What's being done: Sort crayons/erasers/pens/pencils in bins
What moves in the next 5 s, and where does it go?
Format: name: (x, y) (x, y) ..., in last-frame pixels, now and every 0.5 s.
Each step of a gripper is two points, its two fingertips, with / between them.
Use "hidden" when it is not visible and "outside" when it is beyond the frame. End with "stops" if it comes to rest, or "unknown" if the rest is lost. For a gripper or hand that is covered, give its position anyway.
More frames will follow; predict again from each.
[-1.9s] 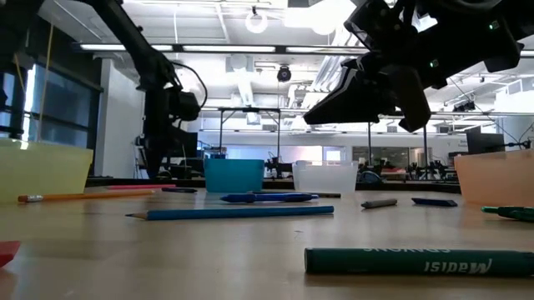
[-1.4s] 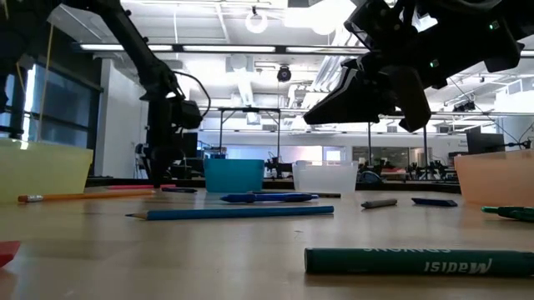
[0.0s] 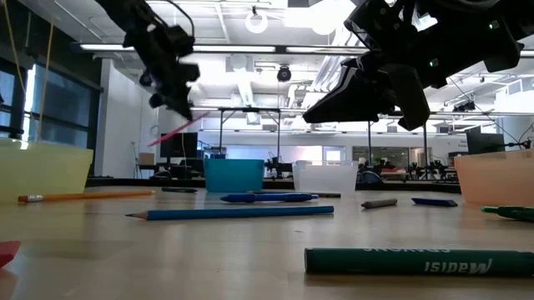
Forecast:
pink pencil: (179, 129) (169, 150) (160, 170) (153, 187) (153, 187) (153, 187) (154, 187) (151, 183) stops
robot's left gripper: (189, 115)/(189, 115) (237, 101)/(237, 101) (182, 126)/(182, 126) (154, 160)/(156, 160) (151, 175)/(155, 177) (155, 179)/(159, 179) (153, 187)/(156, 188) (154, 179)/(154, 179) (169, 154)/(169, 154) (205, 140)/(205, 140) (166, 151)/(166, 151)

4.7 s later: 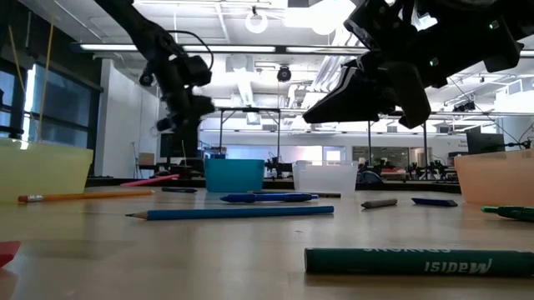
pink pencil: (149, 181) (149, 181) (148, 181) (148, 181) (147, 178) (147, 175) (171, 168) (210, 157) (249, 146) hidden hidden
robot's left gripper: (190, 147)/(190, 147) (160, 153)/(163, 154) (147, 168)/(152, 171) (148, 172)/(153, 174) (145, 179)/(150, 182) (146, 180)/(146, 180) (186, 143)/(186, 143) (243, 114)/(244, 113) (243, 150)/(244, 150) (238, 153)/(241, 152) (233, 134)/(236, 134)

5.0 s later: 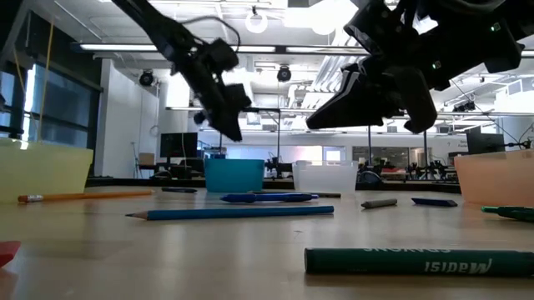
robot's left gripper: (233, 134)/(236, 134) (233, 105)/(233, 105) (209, 122)/(209, 122) (199, 107)/(199, 107) (200, 98)/(200, 98) (202, 96)/(202, 96) (202, 97)/(202, 97) (202, 97)/(202, 97) (202, 100)/(202, 100) (201, 107)/(201, 107) (201, 108)/(201, 108)
robot's right gripper: (310, 123)/(310, 123) (332, 99)/(332, 99) (348, 85)/(348, 85) (375, 83)/(375, 83) (397, 127)/(388, 124) (386, 149)/(373, 147) (390, 178)/(374, 172) (389, 177)/(372, 171) (390, 177)/(373, 172) (396, 188)/(378, 182) (402, 211)/(387, 206)

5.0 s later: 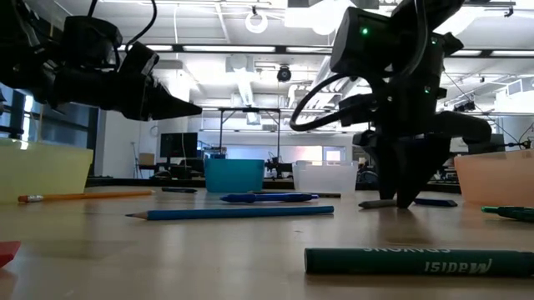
gray crayon: (380, 204) (386, 200) (392, 195) (398, 191) hidden hidden hidden hidden hidden hidden hidden
robot's left gripper: (201, 108)/(201, 108) (201, 111)/(201, 111) (200, 114)/(200, 114) (199, 117)/(199, 117) (199, 117)/(199, 117) (199, 118)/(199, 118) (199, 118)/(199, 118) (197, 123)/(197, 123) (197, 126)/(197, 126) (197, 126)/(197, 126) (203, 123)/(203, 123)
robot's right gripper: (402, 211)/(387, 206) (402, 211)/(397, 209) (398, 200)/(397, 200) (417, 189)/(416, 188) (468, 122)/(467, 122) outside (523, 147)/(524, 147) (513, 155)/(515, 155) (512, 163)/(513, 163) (531, 172)/outside outside

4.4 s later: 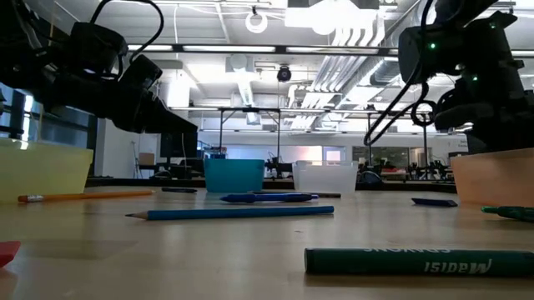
red eraser: (7, 253) (7, 253) (7, 253) (7, 253) (7, 253) (7, 253) (7, 251) (7, 249) (5, 232) (22, 144) (46, 58)
robot's left gripper: (197, 126)/(197, 126) (200, 124)/(200, 124) (210, 123)/(210, 123) (180, 133)/(180, 133) (113, 87)/(113, 87) (81, 75)/(51, 49) (54, 201)/(1, 205) outside outside (39, 117)/(24, 118) (37, 57)/(34, 57)
robot's right gripper: (521, 173)/(526, 172) outside (419, 82)/(419, 82) (360, 94)/(360, 94) (366, 84)/(366, 84) (371, 80)/(371, 80) (382, 80)/(382, 80) (397, 72)/(397, 72) (391, 63)/(391, 63) (385, 62)/(385, 62) (385, 62)/(385, 62)

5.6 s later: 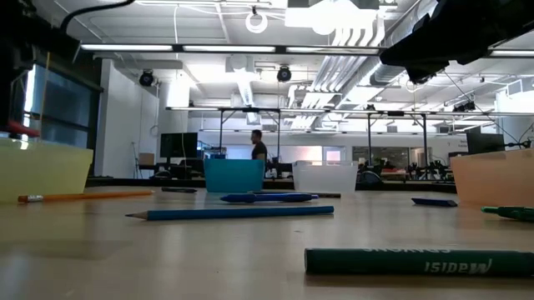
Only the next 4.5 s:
robot's left gripper: (8, 119)/(6, 121) (19, 136)/(19, 137) (37, 154)/(36, 155) (42, 162)/(42, 163) (49, 154)/(49, 155) (78, 119)/(76, 118) (154, 42)/(154, 42) (192, 94)/(187, 88) (204, 158)/(195, 156) (188, 199)/(179, 203)

